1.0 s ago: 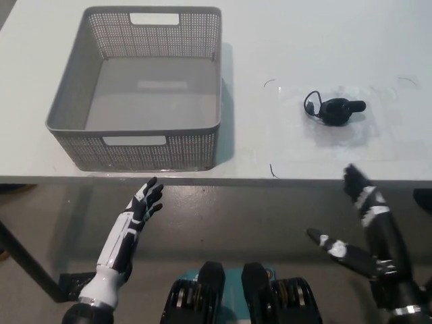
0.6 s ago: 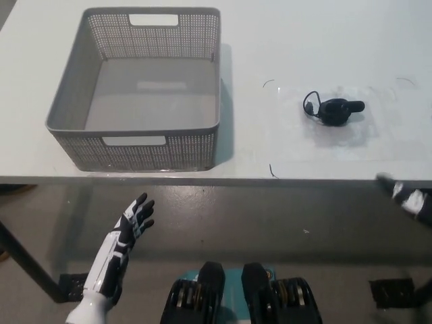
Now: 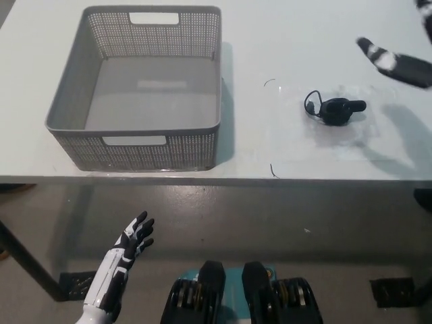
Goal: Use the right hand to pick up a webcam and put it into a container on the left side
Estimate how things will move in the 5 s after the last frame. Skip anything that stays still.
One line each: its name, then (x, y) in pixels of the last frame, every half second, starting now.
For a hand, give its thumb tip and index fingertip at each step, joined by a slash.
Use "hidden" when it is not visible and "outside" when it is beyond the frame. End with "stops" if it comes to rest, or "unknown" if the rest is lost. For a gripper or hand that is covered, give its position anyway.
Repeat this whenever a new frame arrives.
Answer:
black webcam with cable: (335, 111) (335, 111) (335, 111) (335, 115) (334, 116) (342, 111) (351, 81) (357, 19) (277, 25) (166, 25) (139, 47)
left robot hand: (124, 234)/(146, 213) (134, 255)/(145, 230) (134, 255)/(146, 230) (134, 253)/(146, 228) (134, 250)/(147, 225) (138, 246)/(147, 220) (139, 245)/(147, 218) (140, 248)/(147, 221) (135, 263)/(147, 239) (146, 266)/(159, 243) (160, 264)/(175, 242)
right robot hand: (358, 40)/(405, 0) (319, 67)/(340, 18) (323, 103)/(338, 65) (313, 128)/(327, 94) (319, 129)/(324, 101) (329, 118)/(332, 92) (344, 83)/(345, 60) (352, 16)/(357, 4) (282, 11)/(282, 0) (176, 4)/(173, 0) (139, 14)/(139, 2)

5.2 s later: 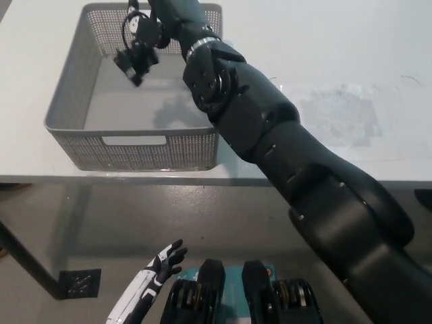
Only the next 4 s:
black webcam with cable: (136, 58) (147, 92) (144, 112) (134, 139) stops
left robot hand: (166, 263)/(181, 241) (170, 260)/(185, 238) (174, 264)/(188, 240) (178, 268)/(191, 243) (180, 274)/(189, 248) (172, 279)/(180, 255) (145, 263)/(159, 242) (121, 239)/(141, 220) (116, 234)/(137, 214)
right robot hand: (131, 20)/(134, 3) (130, 48)/(151, 0) (145, 52)/(163, 0) (163, 27)/(186, 0) (213, 22)/(250, 0) (299, 106)/(332, 37) (325, 220)/(350, 162) (318, 271)/(337, 230) (306, 273)/(326, 231)

